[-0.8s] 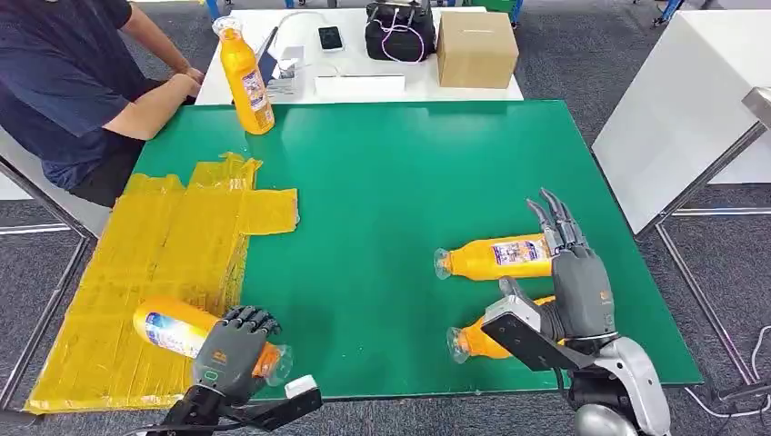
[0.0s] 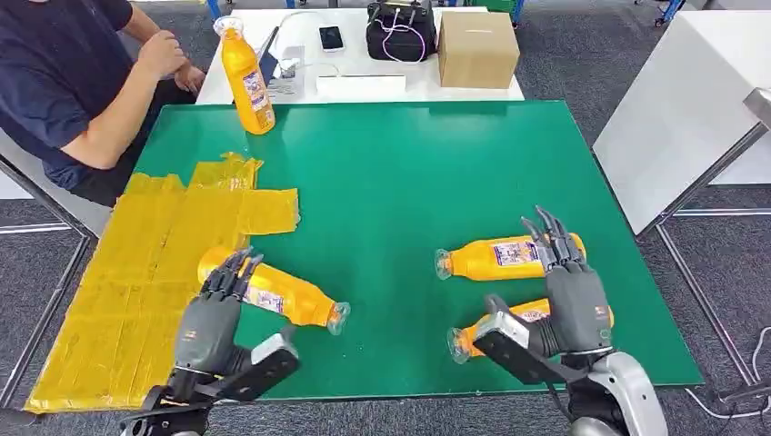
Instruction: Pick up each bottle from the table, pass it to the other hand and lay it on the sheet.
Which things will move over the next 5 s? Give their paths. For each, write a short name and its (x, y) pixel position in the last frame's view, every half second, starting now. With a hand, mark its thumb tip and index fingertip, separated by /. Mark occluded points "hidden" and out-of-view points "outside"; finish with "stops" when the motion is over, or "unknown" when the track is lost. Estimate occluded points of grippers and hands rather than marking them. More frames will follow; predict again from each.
orange juice bottle: (271, 289) (290, 266) (193, 210) (193, 156) (193, 103) (197, 91) (203, 90) stops
orange juice bottle: (532, 325) (532, 325) (532, 325) (532, 325) (532, 325) (529, 322) (524, 318) (519, 314) (447, 316) (438, 271) (436, 242)
left robot hand: (251, 328)/(260, 255) (124, 330)/(106, 228) (101, 328)/(96, 226) (94, 322)/(94, 222) (86, 317)/(92, 218) (77, 313)/(90, 214) (69, 310)/(88, 211) (60, 307)/(87, 208) (51, 308)/(93, 224) (84, 297)/(105, 226) (178, 313)/(142, 227)
right robot hand: (490, 296)/(523, 218) (530, 375)/(554, 290) (593, 363)/(611, 287) (565, 350)/(582, 281) (538, 338)/(554, 276) (531, 336)/(549, 277) (529, 336)/(550, 280) (526, 336)/(552, 283) (494, 349)/(487, 294) (484, 312)/(488, 246) (475, 291)/(487, 223)
human hand on the left: (176, 43)/(186, 60) (242, 231)/(246, 252) (145, 179)/(148, 214) (168, 150)/(180, 178) (192, 120)/(212, 141) (194, 108)/(211, 125) (191, 100)/(203, 114) (188, 92)/(195, 102) (187, 83)/(196, 95) stops

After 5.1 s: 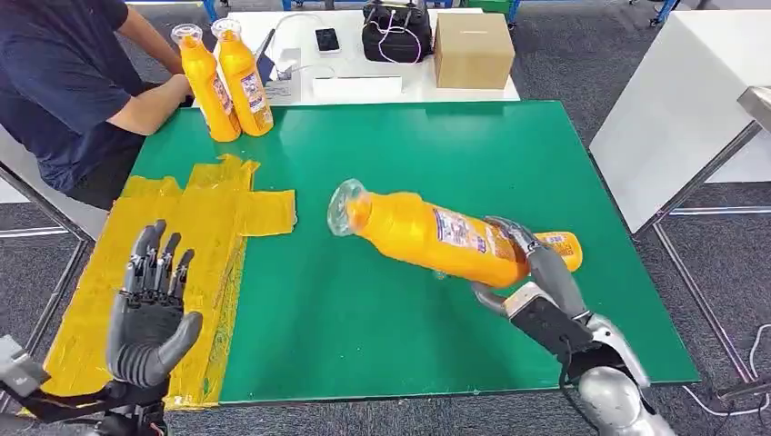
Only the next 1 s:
orange juice bottle: (435, 236) (400, 206) (342, 234)
left robot hand: (196, 316)/(149, 228) (229, 323)/(192, 227) (232, 322)/(198, 227)
right robot hand: (473, 287)/(487, 218) (436, 266)/(451, 200) (391, 289)/(398, 220)

